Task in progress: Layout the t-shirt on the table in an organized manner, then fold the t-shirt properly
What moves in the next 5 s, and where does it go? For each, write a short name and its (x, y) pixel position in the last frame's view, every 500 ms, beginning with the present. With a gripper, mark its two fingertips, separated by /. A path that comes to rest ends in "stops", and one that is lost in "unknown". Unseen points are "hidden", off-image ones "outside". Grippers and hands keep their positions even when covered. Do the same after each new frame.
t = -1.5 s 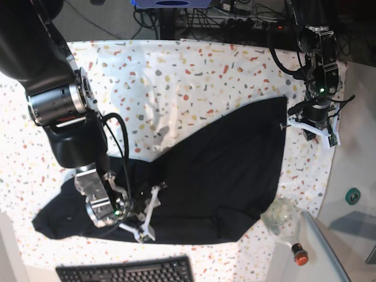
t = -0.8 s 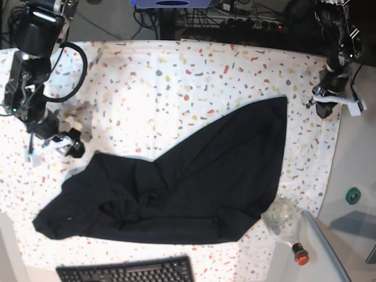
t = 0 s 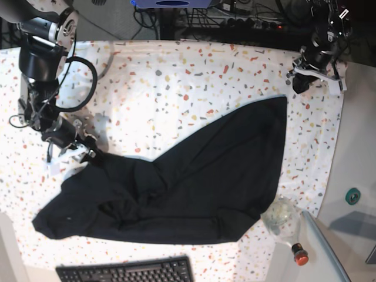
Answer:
black t-shirt: (186, 187) (181, 184) (177, 181) (173, 179) (170, 176) (169, 175) (166, 171) (160, 165) (156, 162) (152, 159) (147, 153)
robot's left gripper: (298, 91)/(298, 91) (296, 88)/(296, 88) (299, 83)/(289, 88) (298, 83)/(289, 88) (302, 98)/(292, 103) (302, 96)/(292, 101) (301, 92)/(291, 97) (302, 93)/(292, 98) (296, 98)/(287, 104) (290, 115)/(280, 120) (298, 96)/(291, 103)
robot's right gripper: (97, 165)/(89, 159) (94, 162)/(94, 162) (74, 142)/(74, 142) (57, 132)/(57, 132) (37, 125)/(37, 125) (72, 105)/(55, 99) (76, 109)/(66, 105) (62, 91)/(61, 91) (45, 89)/(44, 89) (47, 75)/(47, 75) (32, 72)/(31, 72)

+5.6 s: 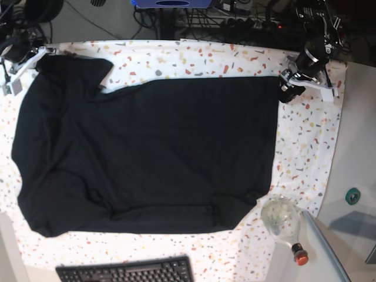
black t-shirt: (140, 147) (140, 147) (150, 147) (151, 146) (152, 146) (153, 145) (153, 145) (153, 144) (154, 143) (154, 143) (156, 138)
robot's left gripper: (288, 91)/(280, 98) (268, 93)/(260, 100) (281, 99)/(281, 100) (285, 103)/(285, 104) (285, 104)/(285, 104) (286, 102)/(285, 103) (286, 103)/(286, 103) (294, 110)/(294, 110) (294, 108)/(293, 108) (294, 108)/(293, 108) (298, 99)/(297, 100)
robot's right gripper: (47, 71)/(46, 71) (47, 72)/(46, 72) (82, 76)/(81, 76) (61, 64)/(52, 57) (45, 81)/(38, 71) (61, 81)/(53, 72) (53, 76)/(53, 76) (53, 70)/(53, 70) (53, 76)/(44, 67) (65, 73)/(59, 67) (52, 64)/(52, 64)

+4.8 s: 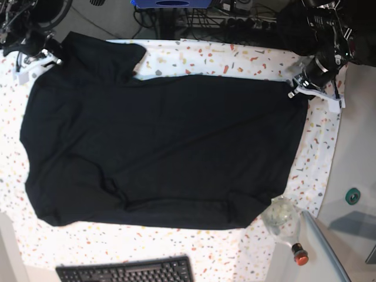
black t-shirt: (156, 141) (157, 134) (157, 131) (152, 136) (149, 147) (148, 158) (152, 153) (157, 147) (153, 161) (152, 163) (151, 163)
robot's left gripper: (295, 103)/(294, 103) (295, 96)/(295, 97) (297, 96)/(297, 96) (293, 100)/(293, 100) (288, 134)/(287, 134) (282, 151)/(282, 151) (299, 122)/(298, 122) (307, 127)/(307, 127) (304, 144)/(304, 145) (299, 151)/(299, 151) (289, 163)/(288, 163)
robot's right gripper: (62, 65)/(61, 65) (50, 68)/(50, 68) (43, 74)/(43, 74) (41, 79)/(40, 79) (41, 125)/(41, 125) (46, 147)/(46, 147) (49, 107)/(49, 107) (38, 108)/(38, 108) (39, 147)/(39, 147) (54, 153)/(54, 153) (54, 154)/(53, 154)

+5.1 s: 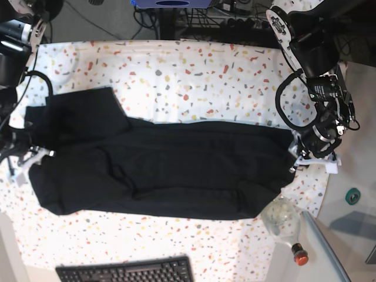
robot's left gripper: (290, 163)/(286, 169) (323, 128)/(313, 147) (308, 113)/(300, 123) (312, 112)/(304, 122) (315, 112)/(307, 122) (315, 108)/(307, 118) (316, 109)/(308, 119) (317, 109)/(309, 119) (315, 105)/(307, 115) (305, 124)/(295, 134) (303, 134)/(294, 145)
robot's right gripper: (53, 158)/(44, 154) (17, 136)/(6, 129) (24, 125)/(18, 114) (32, 120)/(28, 108) (43, 99)/(35, 90) (49, 105)/(44, 99) (52, 100)/(52, 100) (52, 171)/(52, 171) (64, 209)/(50, 196) (26, 136)/(19, 125) (37, 109)/(34, 95)

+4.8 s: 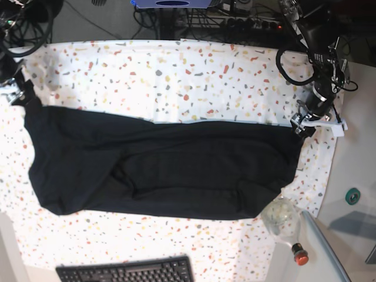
black t-shirt: (157, 166) (157, 166) (154, 162) (143, 177) (132, 191) (121, 206) (133, 153) (135, 140) (143, 132) (142, 129) (142, 127)
robot's left gripper: (303, 131)/(294, 142) (297, 135)/(297, 136) (299, 133)/(299, 133) (300, 220)/(299, 221) outside (269, 190)/(268, 191) (280, 114)/(279, 115) (282, 90)/(281, 90) (295, 77)/(294, 78) (302, 68)/(288, 80) (328, 99)/(315, 111)
robot's right gripper: (34, 113)/(29, 101) (42, 118)/(39, 104) (34, 120)/(34, 120) outside outside outside (10, 88)/(10, 88) (4, 82)/(4, 82) (10, 78)/(10, 78) (2, 70)/outside outside

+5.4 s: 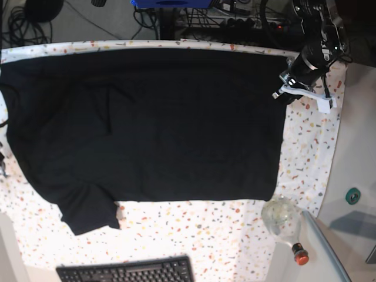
robot's left gripper: (282, 102)/(282, 102) (315, 90)/(315, 90) (317, 86)/(317, 86) (317, 86)/(317, 86) (316, 87)/(316, 87) (318, 87)/(318, 87) (320, 85)/(320, 85) (321, 87)/(321, 87) (322, 88)/(322, 88) (327, 123)/(327, 123) (307, 152)/(289, 164)
robot's right gripper: outside (15, 162)/outside (17, 153)/(15, 151) (17, 156)/(17, 155) (19, 136)/(19, 135) (22, 152)/(13, 146) (45, 176)/(34, 173) (43, 168)/(33, 164) (36, 172)/(36, 171) (28, 197)/(27, 196) (28, 198)/(27, 198)

